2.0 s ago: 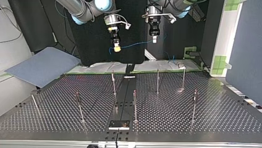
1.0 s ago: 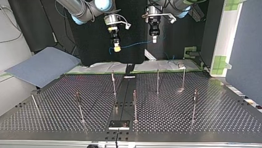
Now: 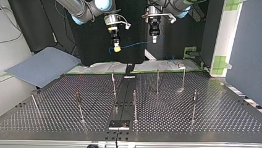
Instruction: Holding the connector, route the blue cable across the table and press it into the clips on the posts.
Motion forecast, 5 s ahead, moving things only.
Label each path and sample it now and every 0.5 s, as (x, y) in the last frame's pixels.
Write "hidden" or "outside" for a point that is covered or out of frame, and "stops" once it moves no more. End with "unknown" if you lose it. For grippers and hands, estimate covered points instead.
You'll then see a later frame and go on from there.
blue cable: (149, 41) (149, 41) (149, 41) (149, 41) (149, 42) (149, 41) (149, 41) (150, 45) (152, 51) (158, 56) (164, 60)
robot's left gripper: (154, 42) (154, 42) (154, 42) (155, 42) (155, 42) (155, 42) (155, 42) (158, 47) (168, 51) (177, 57) (184, 62)
robot's right gripper: (118, 49) (118, 49) (118, 49) (118, 49) (118, 49) (119, 50) (117, 46) (121, 49) (126, 58) (131, 63) (139, 65)

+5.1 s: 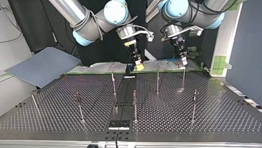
blue cable: (165, 60) (171, 64) (178, 69) (178, 75) (181, 80) (182, 86) (184, 91) (184, 96) (183, 99) (182, 98) (182, 94)
robot's left gripper: (185, 64) (196, 69) (209, 75) (205, 84) (211, 89) (209, 91) (216, 97) (209, 106) (213, 105) (215, 96) (206, 85)
robot's right gripper: (140, 66) (142, 71) (148, 73) (150, 79) (153, 84) (155, 91) (159, 98) (156, 107) (155, 106) (155, 103) (153, 100)

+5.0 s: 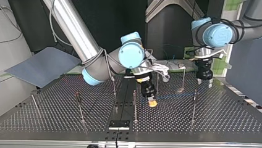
blue cable: (182, 94) (180, 94) (180, 95) (180, 95) (180, 95) (180, 96) (182, 96) (183, 95) (183, 87) (181, 83) (180, 78)
robot's left gripper: (206, 85) (207, 80) (200, 80) (193, 85) (188, 92) (184, 103) (183, 102) (185, 102) (183, 92) (180, 82) (176, 71)
robot's right gripper: (153, 100) (150, 99) (148, 100) (148, 100) (149, 100) (149, 100) (149, 99) (149, 99) (147, 92) (145, 83) (144, 74)

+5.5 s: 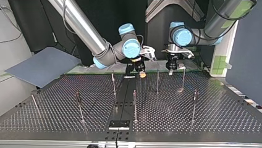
robot's left gripper: (171, 75) (171, 76) (170, 78) (170, 75) (169, 72) (164, 70) (164, 69) (165, 67) (165, 71) (165, 77) (168, 84)
robot's right gripper: (143, 72) (138, 73) (135, 76) (138, 77) (139, 75) (139, 75) (141, 76) (138, 73) (134, 75) (131, 76) (128, 78)

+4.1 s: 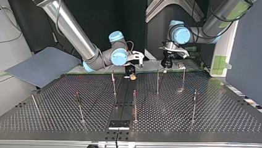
robot's left gripper: (165, 73) (165, 78) (169, 86) (169, 80) (169, 76) (165, 69) (160, 60) (150, 66) (144, 69) (144, 78) (145, 79)
robot's right gripper: (133, 75) (130, 77) (128, 78) (129, 78) (130, 77) (131, 77) (132, 77) (131, 79) (129, 78) stops

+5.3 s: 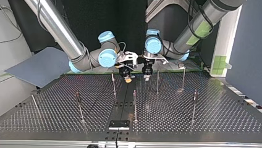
blue cable: (175, 78) (175, 78) (175, 81) (174, 83) (172, 84) (172, 86) (171, 86) (170, 89) (169, 89) (168, 87) (167, 86)
robot's left gripper: (146, 79) (147, 80) (150, 83) (149, 86) (148, 92) (147, 94) (149, 99) (153, 107) (156, 109) (153, 102) (149, 93)
robot's right gripper: (129, 77) (129, 78) (125, 84) (120, 90) (114, 95) (116, 94) (114, 95) (110, 96) (106, 98) (104, 98) (98, 100)

